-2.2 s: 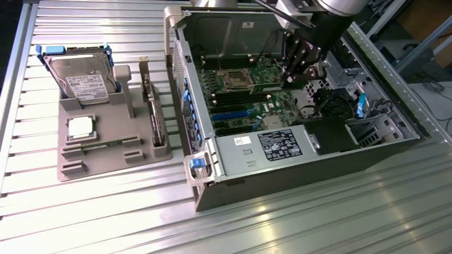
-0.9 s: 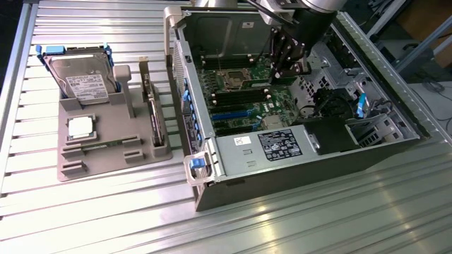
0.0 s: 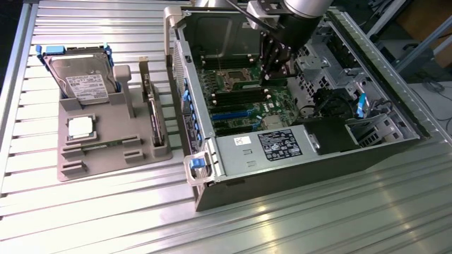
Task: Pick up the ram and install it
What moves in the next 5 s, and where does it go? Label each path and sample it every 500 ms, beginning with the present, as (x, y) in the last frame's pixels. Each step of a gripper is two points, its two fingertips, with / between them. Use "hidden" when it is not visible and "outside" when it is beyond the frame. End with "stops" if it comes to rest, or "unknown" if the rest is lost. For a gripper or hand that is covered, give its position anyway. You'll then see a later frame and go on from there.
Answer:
green RAM stick: (260, 84) (258, 85) (255, 86) (253, 86) (252, 86) (250, 87) (249, 89) (247, 91) stops
black robot gripper: (263, 85)/(262, 82) (261, 86)/(260, 83) (258, 87)/(257, 84) (255, 87)/(254, 84) (253, 87)/(253, 84) (252, 88)/(251, 85) (250, 90)/(250, 87) (249, 92)/(248, 89) stops

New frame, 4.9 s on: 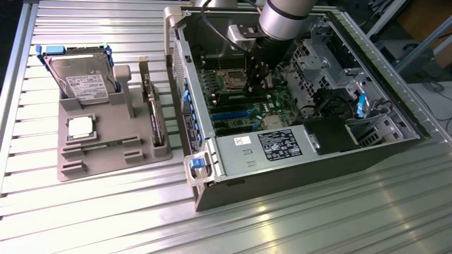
black robot gripper: (247, 95)/(246, 92) (247, 95)/(246, 92) (246, 95)/(246, 92) (246, 95)/(246, 92) (246, 96)/(246, 93) (246, 96)/(246, 93) (246, 98)/(245, 93) (247, 97)/(245, 90) (248, 92)/(246, 86) (254, 90)/(252, 84) (264, 90)/(262, 84)

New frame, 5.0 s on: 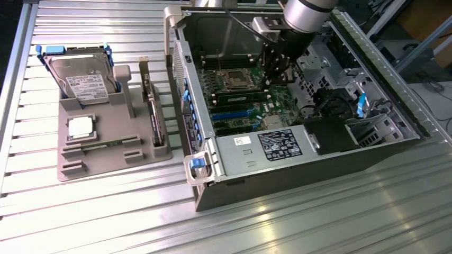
black robot gripper: (264, 90)/(262, 84) (271, 83)/(269, 78) (277, 76)/(275, 71) (284, 69)/(282, 65) (287, 66)/(285, 62) (287, 65)/(285, 61) (287, 63)/(285, 60) (287, 62)/(286, 59) (287, 63)/(285, 60) (282, 69)/(281, 66) (278, 75)/(277, 73)

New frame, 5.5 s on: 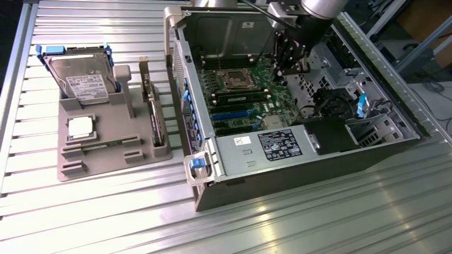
black robot gripper: (274, 82)/(273, 79) (271, 87)/(270, 84) (269, 90)/(269, 87) (268, 92)/(268, 90) (263, 92)/(262, 89) (257, 92)/(257, 89) (252, 92)/(251, 89) (245, 92)/(245, 89) (238, 93)/(238, 90) (232, 94)/(231, 91) (238, 92)/(237, 90)

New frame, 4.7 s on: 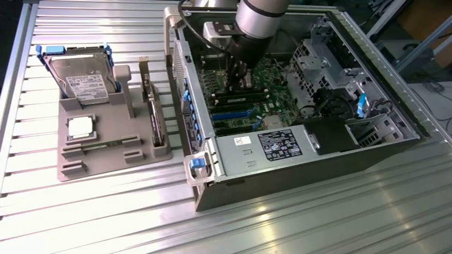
black robot gripper: (229, 94)/(228, 91) (244, 91)/(243, 89) (260, 89)/(259, 86) (275, 86)/(274, 84) (284, 82)/(283, 79) (290, 72)/(289, 69) stops

